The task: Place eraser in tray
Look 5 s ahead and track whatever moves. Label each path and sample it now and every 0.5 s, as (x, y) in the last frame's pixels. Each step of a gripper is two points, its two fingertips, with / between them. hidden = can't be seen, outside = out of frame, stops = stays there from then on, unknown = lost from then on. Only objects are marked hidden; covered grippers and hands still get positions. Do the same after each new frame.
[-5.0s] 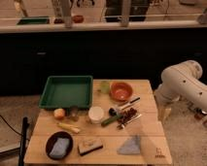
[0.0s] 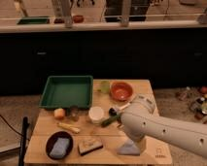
robot's right gripper: (142, 151)/(122, 131) (137, 154)/(116, 134) (132, 155)/(113, 136) (126, 158)/(107, 139) (122, 156)/(104, 140) (118, 158)/(99, 139) (108, 160)/(93, 138) (104, 160)/(94, 135) (99, 160)/(91, 135) (96, 160)/(89, 135) (94, 160)/(87, 136)

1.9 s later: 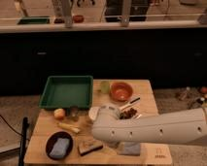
whiteboard eraser with black felt: (90, 146) (90, 146) (90, 146) (90, 146) (90, 146) (90, 146) (90, 146) (90, 146) (90, 145) (89, 141) (89, 138)
robot's right gripper: (121, 154)/(105, 140) (120, 158)/(101, 139) (109, 160)/(93, 139) (104, 160)/(94, 136) (100, 160)/(92, 135) (97, 160)/(89, 135) (94, 160)/(87, 136) (95, 159)/(88, 138) (92, 152)/(90, 145) (91, 149)/(91, 148) (92, 148)/(92, 146)

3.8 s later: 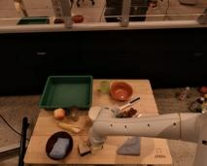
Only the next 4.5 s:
whiteboard eraser with black felt: (90, 147) (90, 143) (89, 139) (88, 135) (87, 132) (87, 128) (86, 124) (85, 120) (85, 117) (84, 114)
robot's right gripper: (93, 155)/(89, 142) (91, 149)/(91, 148) (92, 148)/(91, 147) (94, 147)/(93, 145) (94, 144)/(94, 143) (95, 141)/(94, 140) (94, 131)/(93, 130) (91, 124)/(90, 123) (88, 120)/(87, 119) (85, 114)/(85, 113)

